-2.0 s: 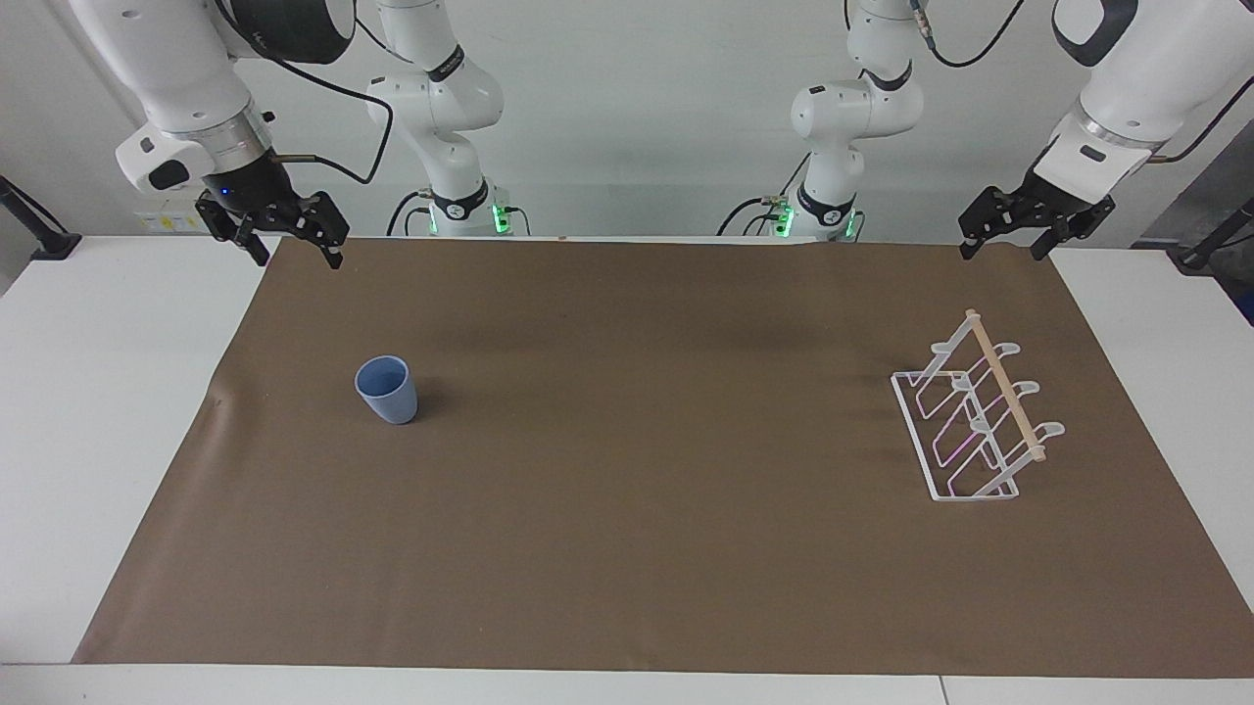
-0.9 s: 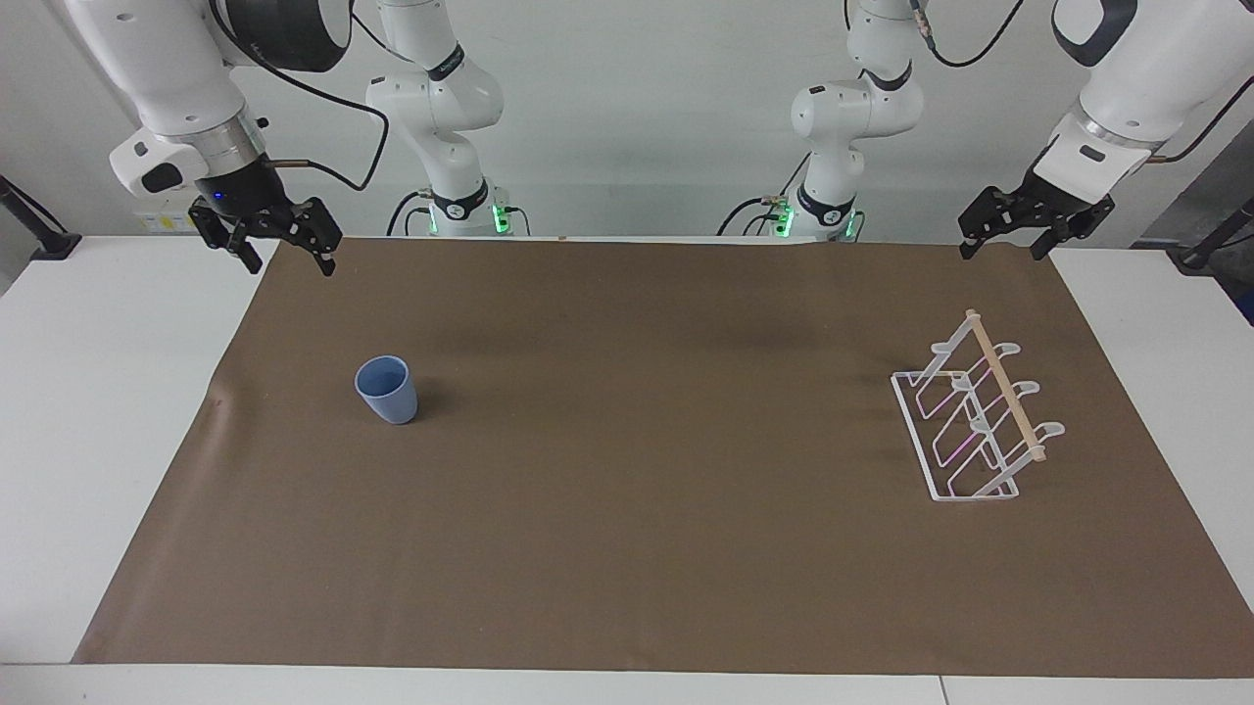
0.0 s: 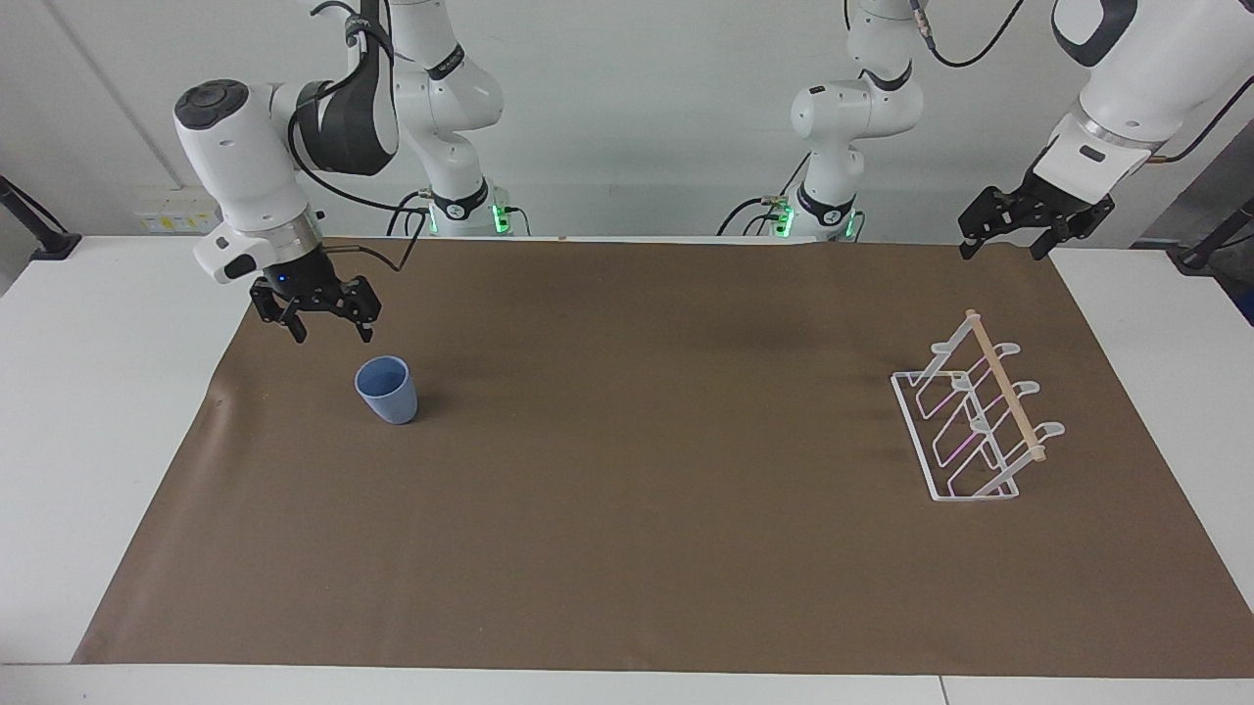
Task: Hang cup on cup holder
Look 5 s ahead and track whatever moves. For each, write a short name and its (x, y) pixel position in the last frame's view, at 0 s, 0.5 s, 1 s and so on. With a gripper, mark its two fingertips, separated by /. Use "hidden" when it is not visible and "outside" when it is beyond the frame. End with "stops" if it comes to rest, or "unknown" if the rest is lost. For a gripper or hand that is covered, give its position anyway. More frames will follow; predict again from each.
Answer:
blue plastic cup: (386, 390) (386, 390) (386, 390) (386, 390) (386, 390) (387, 389) (390, 388) (383, 379) (365, 356) (354, 333) (411, 304)
robot's left gripper: (969, 254)/(1035, 254) (969, 254)/(1035, 254) (969, 254)/(1035, 254) (969, 254)/(1035, 254) (969, 254)/(1035, 254) (969, 254)/(1035, 254) (969, 254)/(1035, 254) (959, 253)/(1026, 254) (942, 255)/(1001, 252) (900, 253)/(928, 237) (836, 254)/(853, 228)
robot's right gripper: (306, 341)/(367, 341) (321, 376)/(380, 376) (331, 380)/(388, 380) (340, 383)/(394, 383) (345, 384)/(391, 384) (367, 388)/(370, 388) (367, 388)/(370, 388) (363, 389)/(366, 389) (340, 368)/(343, 368) (322, 317)/(325, 317) (380, 307)/(383, 306)

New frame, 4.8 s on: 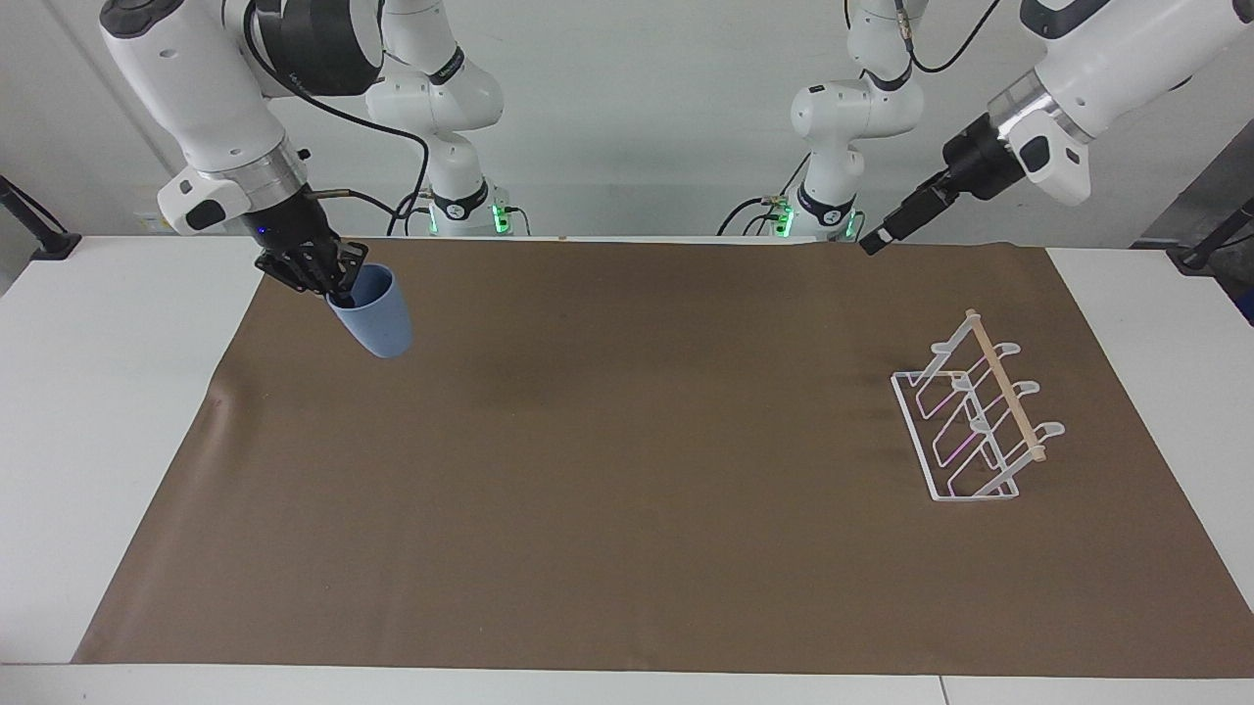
blue plastic cup: (372, 311) (463, 295) (583, 272) (633, 249) (676, 229) (692, 221) (697, 217) (695, 218) (692, 219) (694, 222) (709, 239)
robot's left gripper: (870, 247)/(891, 226) (826, 266)/(824, 230) (790, 254)/(780, 217) (738, 260)/(727, 223) (752, 263)/(733, 226) (754, 261)/(732, 228) (740, 257)/(726, 231) (716, 254)/(709, 234) (715, 256)/(709, 235) (722, 258)/(715, 237) (733, 272)/(732, 251)
robot's right gripper: (343, 309)/(347, 309) (435, 301)/(438, 300) (557, 285)/(559, 283) (644, 256)/(646, 253) (665, 243)/(667, 241) (668, 240)/(670, 238) (678, 234)/(680, 232) (669, 236)/(671, 234) (669, 237)/(671, 235) (659, 242)/(685, 216) (640, 251)/(680, 214)

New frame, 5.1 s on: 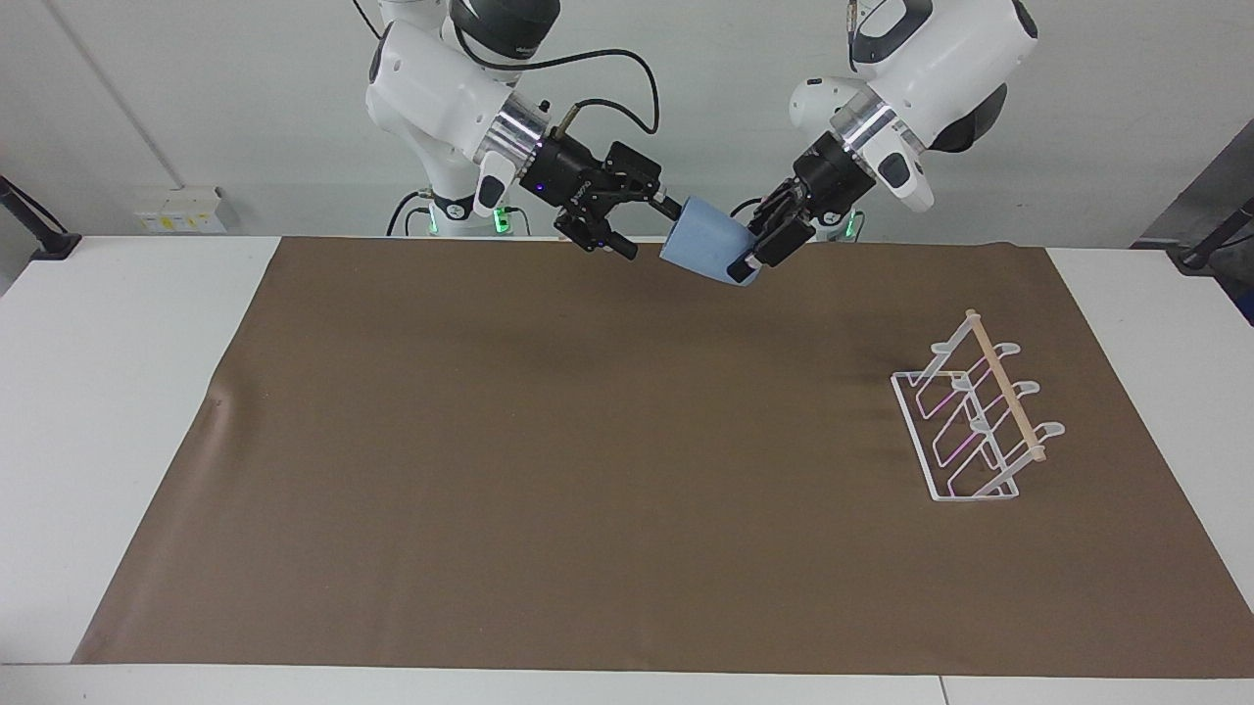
blue plastic cup: (713, 243) (784, 285) (898, 313) (971, 360) (1024, 409) (1028, 427) (1018, 430) (1006, 432) (1002, 433) (980, 441) (959, 447)
robot's left gripper: (736, 276)/(737, 255) (802, 310)/(809, 288) (921, 336)/(940, 311) (987, 381)/(1019, 352) (1041, 429)/(1074, 399) (1044, 449)/(1077, 420) (1035, 453)/(1068, 426) (1019, 454)/(1052, 428) (1020, 455)/(1054, 429) (1014, 454)/(1057, 421) (1007, 454)/(1045, 421)
robot's right gripper: (638, 253)/(678, 217) (600, 284)/(650, 248) (541, 313)/(602, 284) (447, 336)/(512, 309) (377, 325)/(442, 307) (326, 279)/(396, 270) (260, 277)/(331, 276) (271, 281)/(340, 280) (277, 283)/(345, 283) stops

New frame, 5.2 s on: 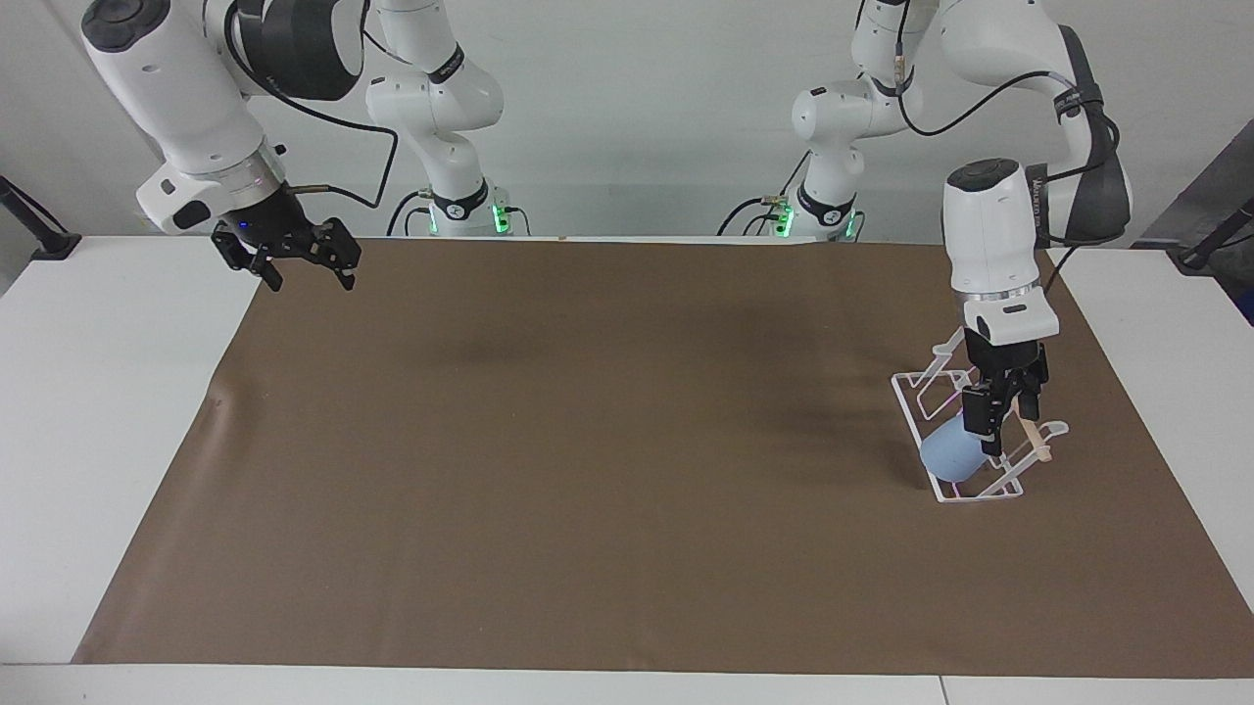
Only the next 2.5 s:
robot's left gripper: (998, 454)/(1033, 421) (958, 433)/(995, 399) (962, 326)/(1022, 310) (937, 295)/(1002, 293) (934, 285)/(999, 284) (942, 265)/(1012, 271)
robot's right gripper: (281, 286)/(348, 285) (280, 286)/(348, 285) (265, 286)/(332, 287) (255, 286)/(321, 291) stops

